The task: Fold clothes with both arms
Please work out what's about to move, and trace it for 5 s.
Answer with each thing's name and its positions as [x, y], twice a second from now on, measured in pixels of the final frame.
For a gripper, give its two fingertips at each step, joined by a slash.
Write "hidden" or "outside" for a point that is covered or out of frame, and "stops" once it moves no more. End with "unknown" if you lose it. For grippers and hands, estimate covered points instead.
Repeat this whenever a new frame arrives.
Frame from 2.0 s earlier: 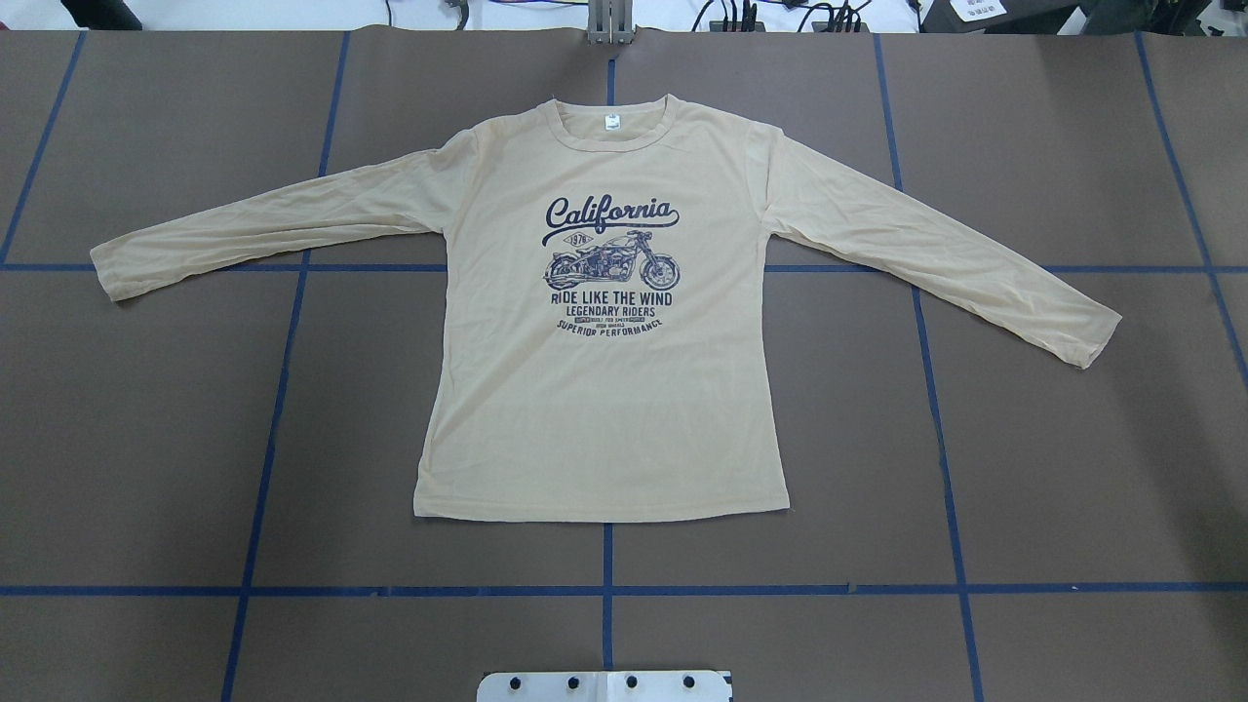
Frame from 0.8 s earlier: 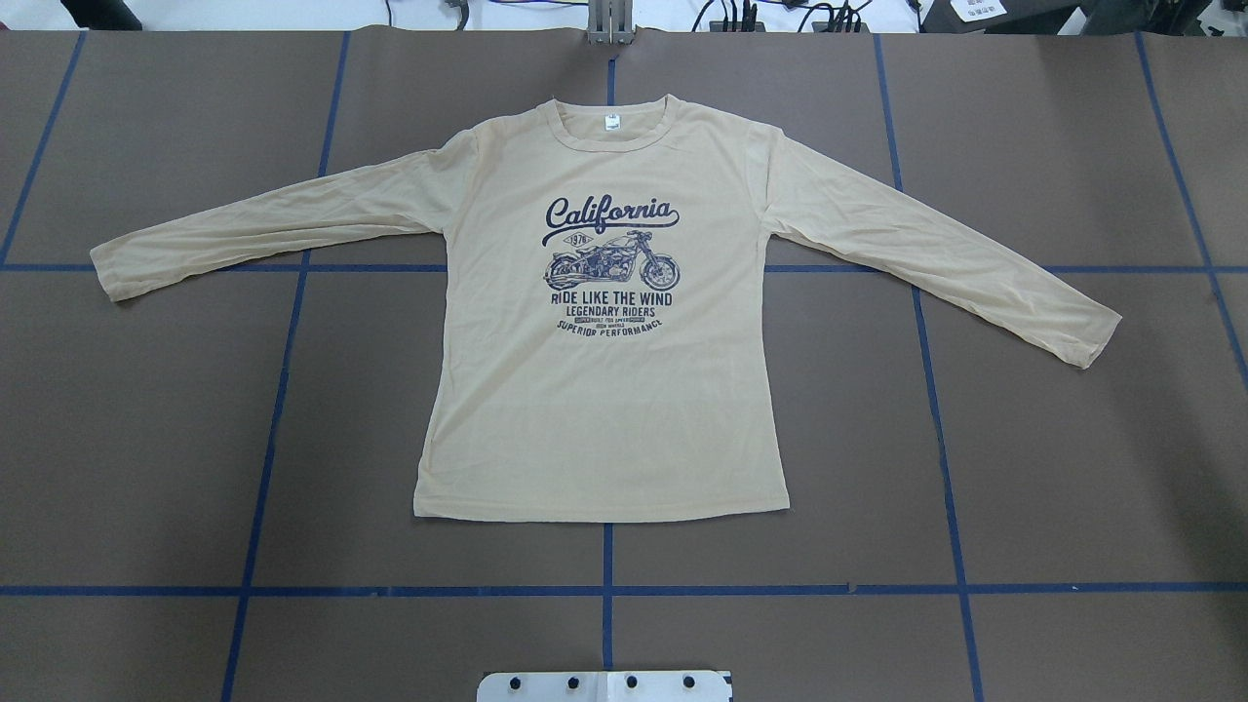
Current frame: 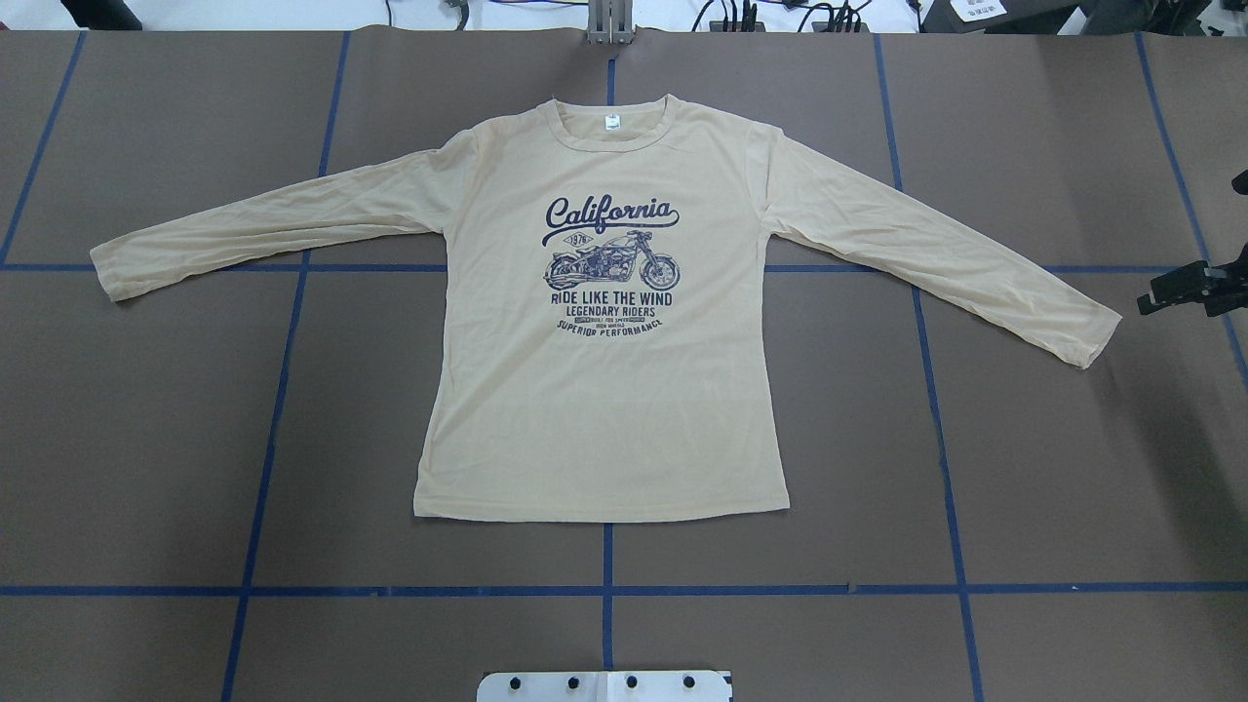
cream long-sleeve printed shirt: [606, 294] [606, 294] [606, 294] [606, 294] [606, 294] [598, 294] [590, 293] [577, 294] [564, 297] stops
robot's right gripper: [1144, 308]/[1207, 309] [1106, 312]/[1165, 314] [1089, 318]/[1144, 321] [1095, 322]/[1132, 325] [1110, 323]/[1112, 323] [1087, 297]/[1088, 297] [895, 242]/[896, 242] [650, 161]/[650, 162] [489, 144]/[490, 144] [452, 151]/[453, 151] [429, 135]/[433, 137]

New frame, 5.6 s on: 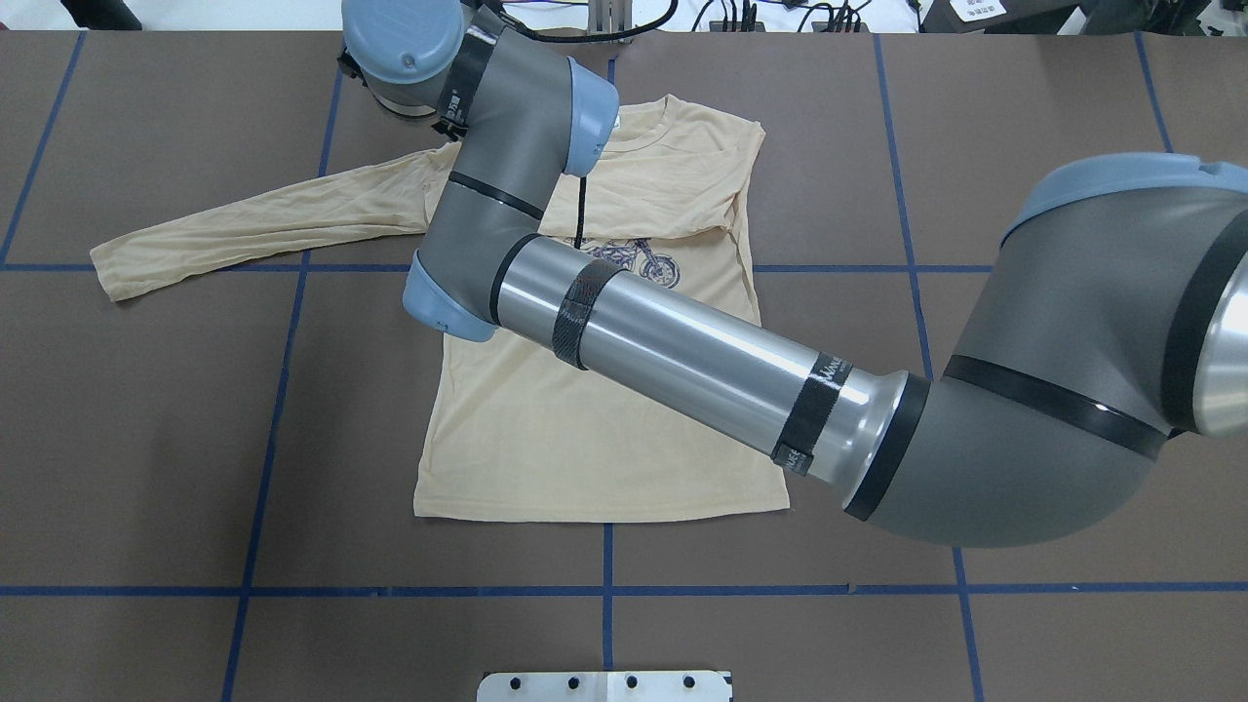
cream long-sleeve printed shirt: [560, 298] [560, 298] [560, 298] [560, 298] [560, 298] [560, 298] [563, 299] [571, 300] [589, 305] [600, 311] [603, 314]
robot's left gripper: outside outside/[26, 215] [31, 217]/[84, 231] [75, 251]/[112, 262] [86, 261]/[118, 270] [98, 264]/[124, 271] [126, 255]/[126, 255] [203, 193]/[204, 193] [459, 181]/[460, 181] [651, 181]/[652, 181] [712, 169]/[712, 169]
robot's right gripper: [389, 93]/[452, 132] [496, 85]/[562, 134] [698, 114]/[764, 160] [772, 142]/[839, 185] [793, 154]/[860, 195] [794, 154]/[861, 196] [797, 155]/[864, 196] [838, 178]/[906, 216] [957, 213]/[1031, 238] [1030, 222]/[1107, 240] [1036, 222]/[1114, 240]

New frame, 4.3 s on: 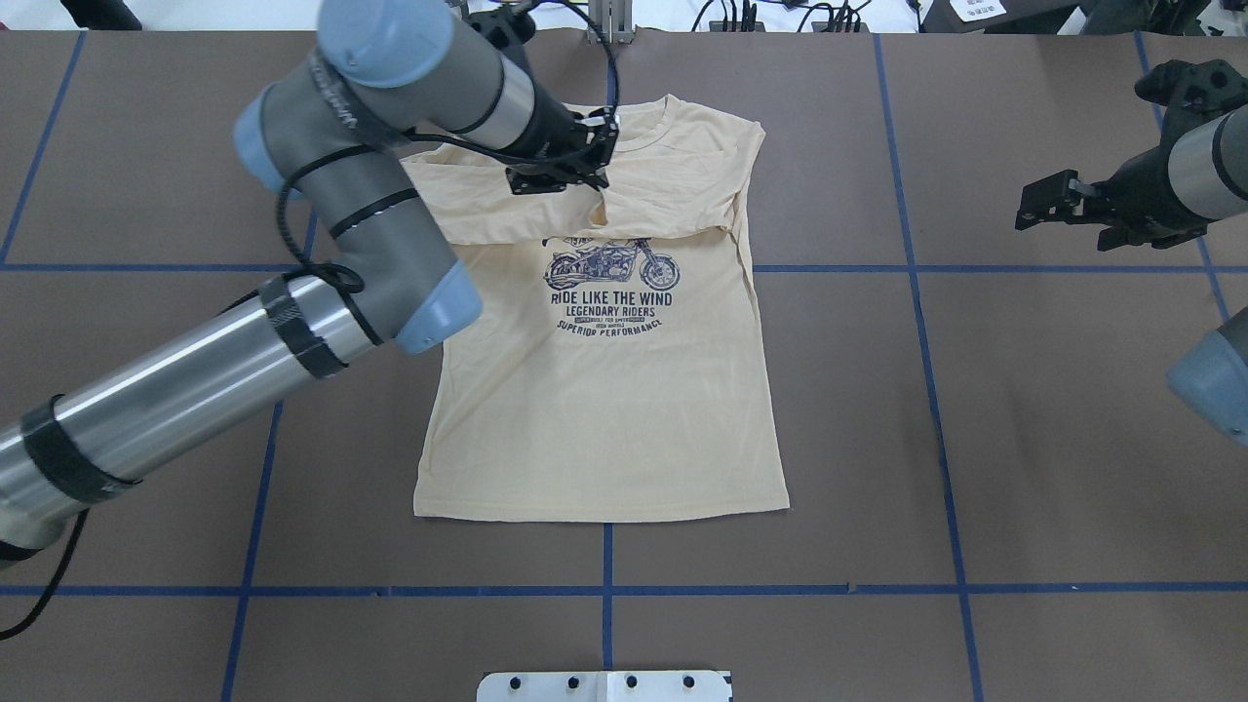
robot's left gripper: [607, 182]/[608, 182] [698, 177]/[699, 177] [728, 153]/[729, 153] [727, 154]/[761, 127] [653, 187]/[716, 143] [510, 220]/[572, 188] [420, 238]/[479, 215] [413, 240]/[472, 217] stops
robot's right gripper: [1021, 222]/[1097, 240] [1034, 221]/[1111, 239] [1044, 228]/[1122, 247] [1040, 235]/[1117, 255] [935, 305]/[1008, 337] [814, 441]/[877, 483] [754, 496]/[805, 543] [757, 482]/[801, 526] [763, 480]/[805, 522] [769, 487]/[795, 512] [778, 496]/[784, 502]

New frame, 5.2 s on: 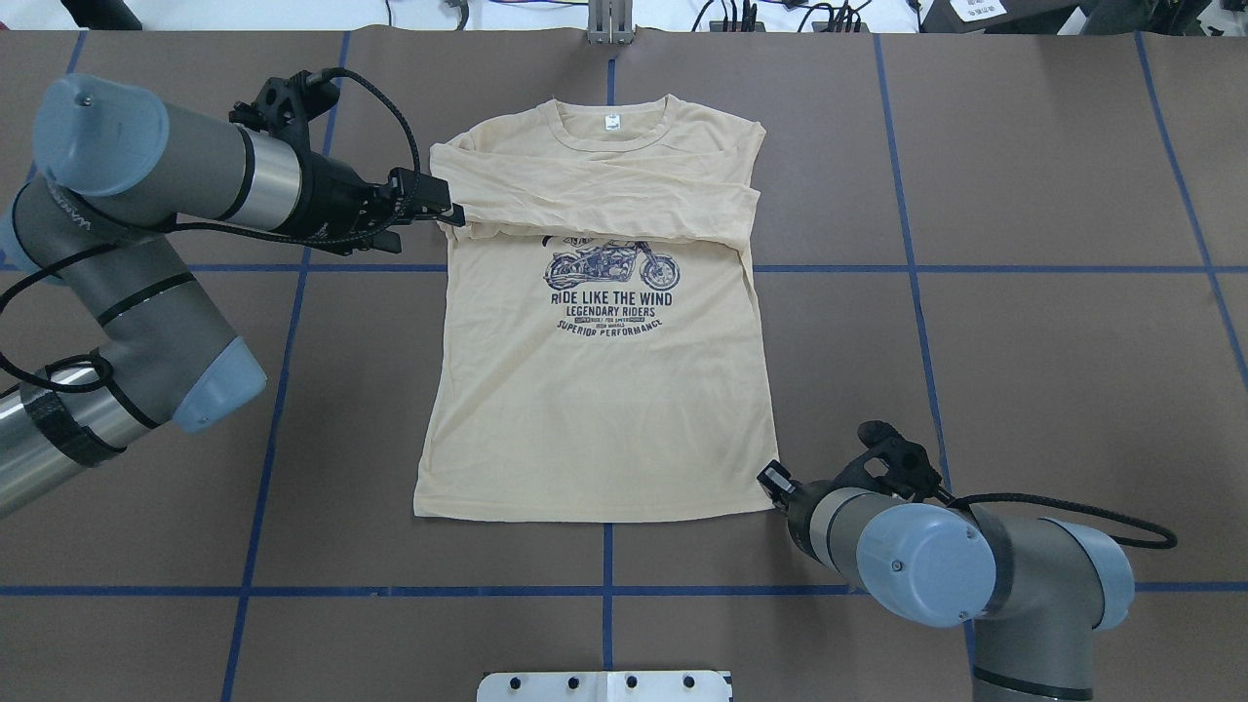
cream long-sleeve printed shirt: [603, 314] [604, 316] [605, 316] [605, 316] [605, 316] [605, 316] [605, 316] [605, 316] [606, 339] [608, 371] [619, 414]
robot's left gripper: [402, 244]/[461, 220] [336, 271]/[393, 243] [334, 388]/[392, 356] [375, 453]/[435, 421] [407, 492]/[460, 465] [413, 499]/[457, 477] [417, 507]/[456, 488] [424, 516]/[454, 500] [420, 512]/[420, 511] [411, 545]/[411, 545] [425, 614]/[426, 614]
robot's right gripper: [782, 500]/[782, 500] [799, 507]/[799, 507] [801, 509]/[801, 509] [802, 509]/[802, 509] [803, 509]/[803, 509] [804, 509]/[804, 509] [802, 510]/[802, 510] [801, 510]/[801, 510] [800, 510]/[800, 510] [797, 570]/[797, 570] [823, 644]/[823, 644]

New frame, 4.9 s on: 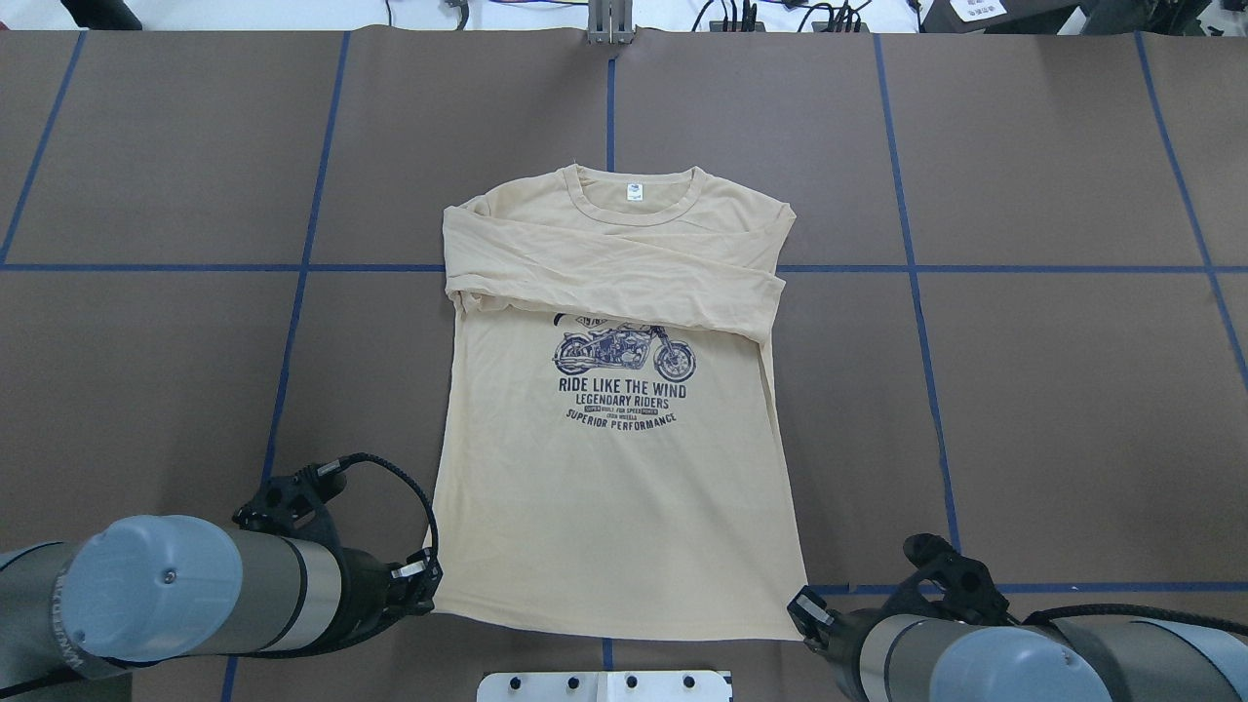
cream long-sleeve printed shirt: [618, 409] [622, 417] [620, 355] [617, 322] [616, 303] [615, 295] stops
robot's left gripper: [425, 600]/[426, 599] [426, 617]/[426, 617] [454, 436]/[454, 436] [441, 285]/[441, 284] [429, 240]/[430, 240] [441, 214]/[441, 214] [438, 212]/[438, 212] [438, 213]/[440, 212] [427, 200]/[454, 188] [413, 181]/[442, 168] [394, 186]/[424, 174]
robot's right gripper: [814, 637]/[814, 637] [839, 615]/[839, 615] [798, 435]/[798, 435] [793, 272]/[793, 272] [788, 204]/[788, 204] [775, 189]/[775, 189] [773, 190]/[773, 190] [774, 191]/[774, 191] [766, 179]/[773, 184] [788, 185]/[820, 215] [780, 266]/[818, 313]

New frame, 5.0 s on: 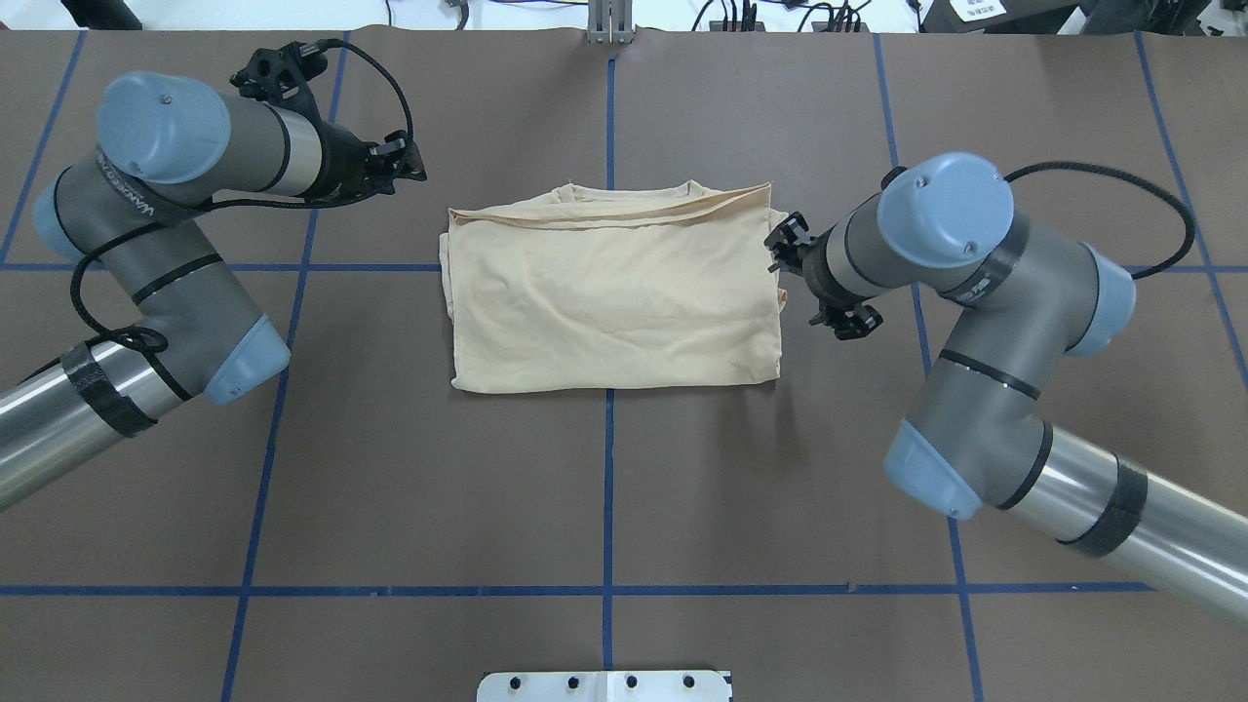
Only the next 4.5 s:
cream long-sleeve printed shirt: [614, 291] [614, 291] [614, 291] [614, 291] [627, 307] [663, 354] [698, 401] [727, 456] stops
robot's left gripper: [393, 186]/[423, 173] [385, 179]/[414, 167] [376, 178]/[405, 167] [371, 181]/[400, 171] [368, 184]/[397, 174] [366, 188]/[395, 177] [381, 180]/[409, 169] [420, 207]/[448, 190] [458, 289]/[493, 263] [499, 393]/[535, 370]
robot's right gripper: [774, 273]/[812, 320] [751, 342]/[788, 387] [757, 348]/[792, 388] [761, 345]/[788, 376] [767, 356]/[779, 370] [791, 370]/[792, 371] [829, 500]/[831, 501] [835, 640]/[846, 649] [809, 560]/[873, 627] [806, 392]/[869, 463]

